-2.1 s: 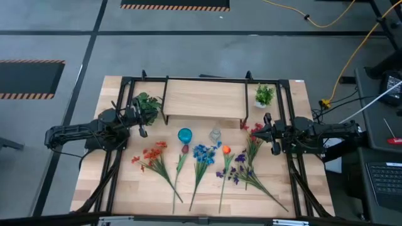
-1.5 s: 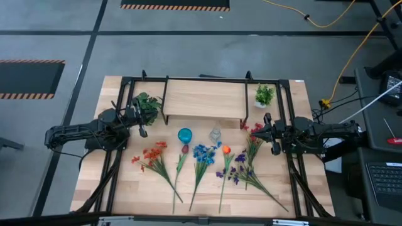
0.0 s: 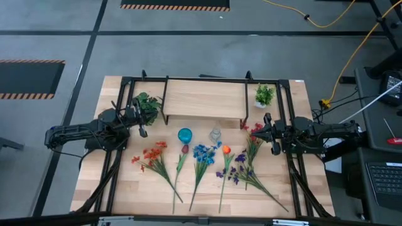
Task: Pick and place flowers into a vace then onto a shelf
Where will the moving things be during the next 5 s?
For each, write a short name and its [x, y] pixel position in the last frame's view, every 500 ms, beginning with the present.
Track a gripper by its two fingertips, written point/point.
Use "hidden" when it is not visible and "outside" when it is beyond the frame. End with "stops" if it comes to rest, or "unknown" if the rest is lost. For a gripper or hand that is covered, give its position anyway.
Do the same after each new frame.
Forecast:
robot's left gripper: [159, 112]/[159, 112] [159, 112]/[159, 112] [159, 112]/[159, 112] [159, 112]/[159, 112] [159, 112]/[159, 112] [159, 112]/[159, 112] [160, 121]/[160, 121] [162, 122]/[162, 122] [166, 121]/[166, 121] [169, 121]/[169, 121] [174, 122]/[174, 122]
robot's right gripper: [252, 135]/[252, 134] [252, 135]/[252, 134] [252, 135]/[252, 134] [252, 134]/[252, 133] [254, 132]/[254, 131] [254, 132]/[254, 131] [253, 130]/[253, 130] [251, 131]/[251, 131] [250, 129]/[250, 129] [246, 131]/[246, 130] [240, 129]/[240, 129]

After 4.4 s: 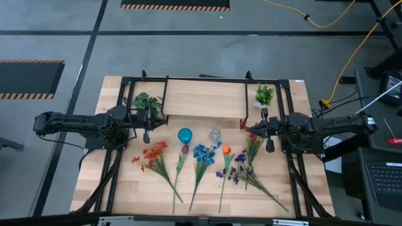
robot's left gripper: [168, 122]/[168, 122] [173, 122]/[173, 123] [178, 126]/[178, 126] stops
robot's right gripper: [246, 130]/[246, 130] [242, 129]/[242, 129] [238, 134]/[238, 134] [239, 148]/[239, 148] [241, 161]/[241, 161] [249, 174]/[249, 174] [252, 178]/[252, 177] [254, 180]/[255, 178] [257, 182]/[260, 174] [257, 186]/[260, 177] [256, 190]/[261, 182]

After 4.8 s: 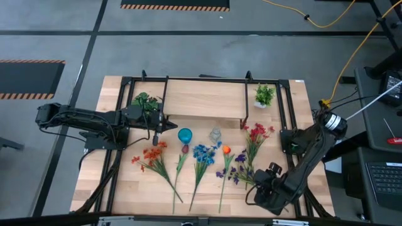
purple flower bunch: [246, 176] [246, 176] [246, 176] [246, 176] [246, 175] [247, 173] [248, 169] [245, 158] [240, 147] [235, 139] [231, 135]
robot's right gripper: [257, 188]/[261, 179] [258, 191]/[262, 183] [258, 189]/[263, 181] [257, 189]/[262, 182] [258, 186]/[262, 180] [259, 184]/[260, 183] [260, 181]/[260, 180] [257, 169]/[257, 169] [251, 156]/[251, 155] [245, 145]/[245, 145] [236, 143]/[236, 143]

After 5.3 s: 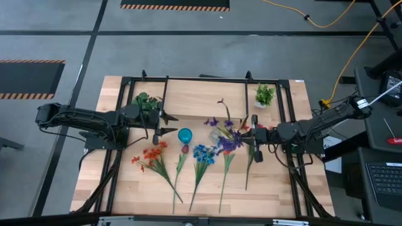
purple flower bunch: [229, 132] [227, 124] [222, 119] [212, 115] [201, 116] [202, 115] [201, 115] [201, 115] [201, 114] [198, 113] [193, 112]
robot's left gripper: [179, 121]/[178, 129] [180, 114]/[180, 125] [192, 112]/[192, 123] [196, 111]/[196, 122] [197, 113]/[196, 124] [204, 115]/[204, 125] [208, 116]/[207, 126] [207, 119]/[207, 125] [207, 121]/[207, 122] [206, 121]/[206, 121] [198, 119]/[198, 119]
robot's right gripper: [234, 138]/[234, 138] [230, 130]/[230, 130] [222, 125]/[222, 124] [212, 120]/[212, 119] [203, 121]/[203, 121] [203, 120]/[203, 119] [203, 119]/[203, 119] [203, 118]/[203, 118] [203, 119]/[203, 118] [203, 121]/[202, 116] [208, 123]/[207, 115]

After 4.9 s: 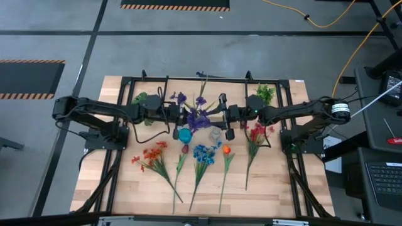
purple flower bunch: [195, 112] [184, 112] [167, 114] [175, 119] [173, 117] [172, 116] [175, 118] [180, 121] [176, 124] [172, 127] [168, 129]
robot's left gripper: [200, 119]/[200, 119] [192, 118]/[192, 118] [182, 121]/[182, 122] [185, 126]/[185, 126] [185, 125]/[185, 125] [183, 124]/[183, 125] [184, 126]/[184, 126] [186, 128]/[186, 129] [186, 127]/[187, 131] [185, 127]/[186, 133] [182, 126]/[183, 132]
robot's right gripper: [206, 123]/[205, 114] [219, 120]/[219, 119] [227, 120]/[227, 120] [227, 119]/[227, 119] [227, 123]/[227, 123] [227, 127]/[227, 127] stops

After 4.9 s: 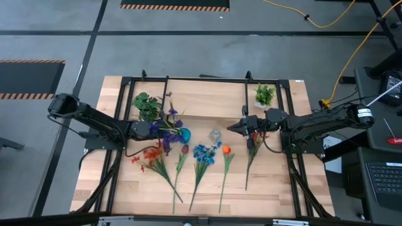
purple flower bunch: [169, 129] [166, 130] [163, 131] [162, 131] [161, 131] [162, 131] [165, 134] [167, 135] [166, 133] [163, 130] [163, 130]
robot's left gripper: [183, 127]/[184, 133] [175, 127]/[176, 133] [170, 129]/[171, 135] [167, 133]/[167, 140] [161, 134]/[162, 141] [156, 145]/[155, 152] [155, 160]/[153, 167] [164, 172]/[162, 179] [176, 175]/[175, 182] [182, 174]/[182, 181] [183, 165]/[185, 171]

